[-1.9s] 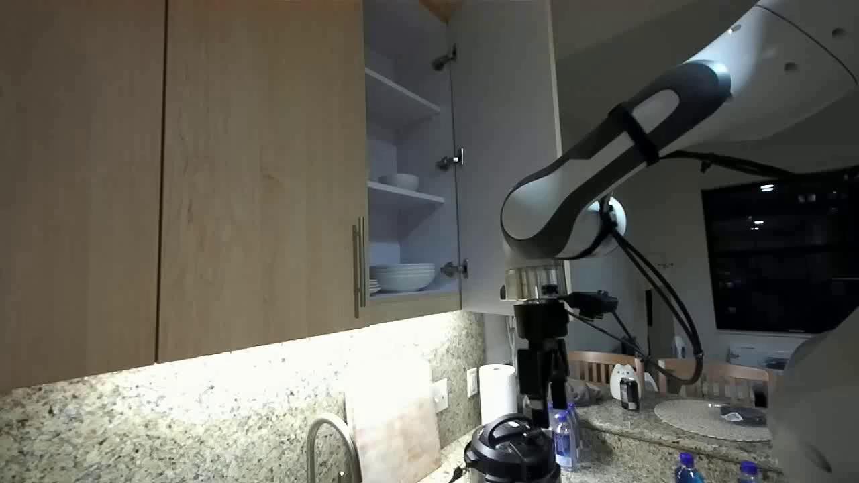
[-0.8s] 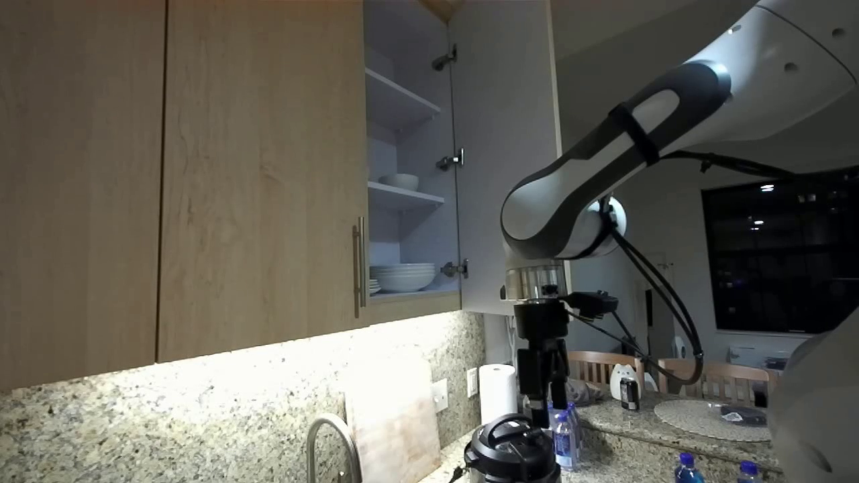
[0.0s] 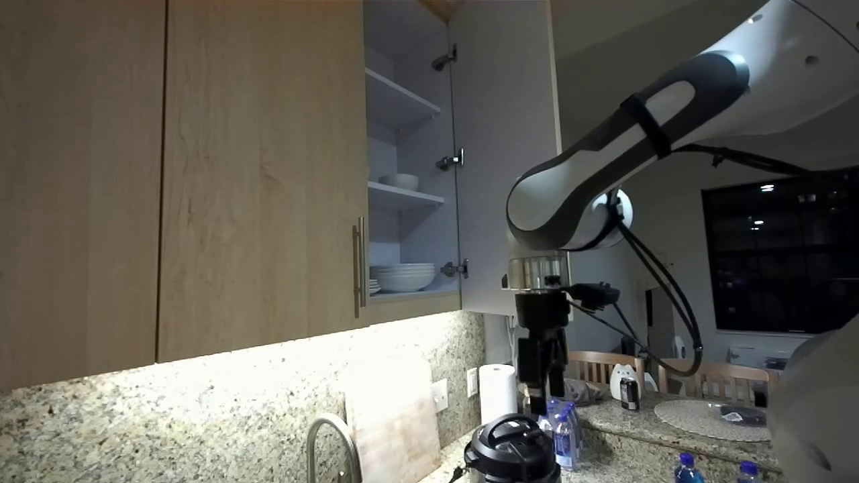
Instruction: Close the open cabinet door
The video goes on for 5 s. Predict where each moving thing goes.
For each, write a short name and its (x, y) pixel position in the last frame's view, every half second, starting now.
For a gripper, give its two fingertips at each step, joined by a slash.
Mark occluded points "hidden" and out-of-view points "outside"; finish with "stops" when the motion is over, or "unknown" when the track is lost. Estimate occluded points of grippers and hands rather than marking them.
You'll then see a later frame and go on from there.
gripper: (558, 397)/(540, 414) (563, 374)/(548, 392) (571, 342)/(554, 358) (589, 297)/(567, 307) (608, 251)/(578, 258) (622, 230)/(596, 233) (618, 219)/(610, 220) (608, 203)/(608, 203) (600, 188)/(599, 188) stops

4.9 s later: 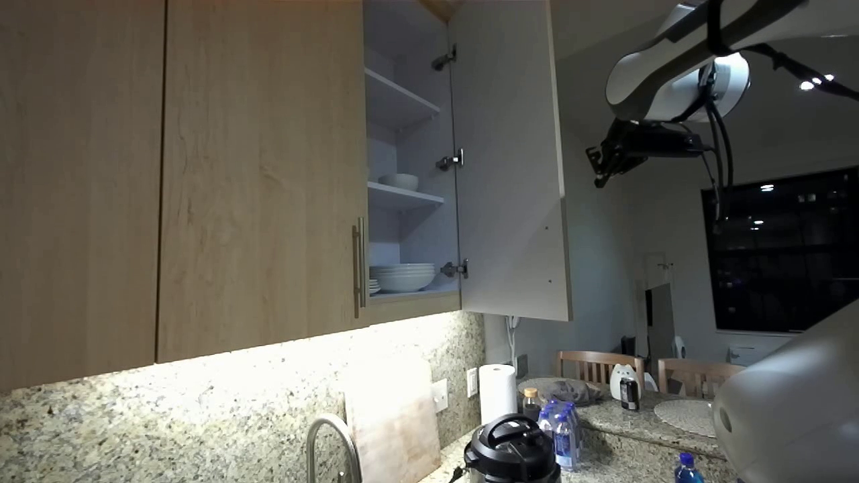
wooden cabinet door: (509, 157) (509, 157) (509, 157) (509, 157) (506, 156) (503, 156) (500, 155) (492, 154) (481, 153) (471, 152) (459, 152)
gripper: (599, 185)/(598, 185) (586, 186)/(586, 186) (581, 188)/(581, 188) (571, 185)/(571, 185) (564, 183)/(564, 183) (556, 177)/(556, 177) (545, 174)/(544, 174) (529, 172)/(529, 172) (511, 170)/(511, 170) (490, 169)/(490, 169) (472, 170)/(472, 170)

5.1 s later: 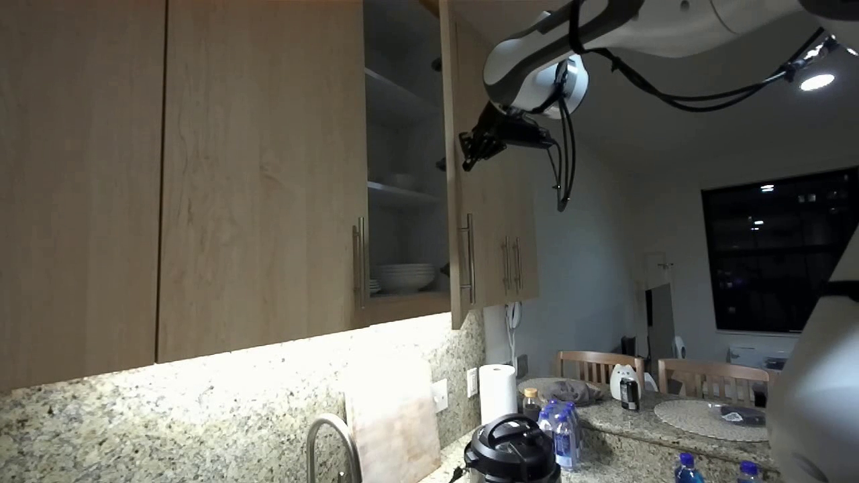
wooden cabinet door: (456, 152) (444, 153) (437, 154) (430, 155) (425, 156) (421, 157) stops
gripper: (466, 169)/(466, 169) (451, 160)/(450, 160) (454, 180)/(454, 180) (461, 198)/(461, 198) (482, 229)/(482, 229) (506, 247)/(505, 247) (527, 265)/(527, 265) (542, 271)/(542, 271) (537, 271)/(537, 271) (519, 263)/(519, 263) (521, 264)/(520, 264)

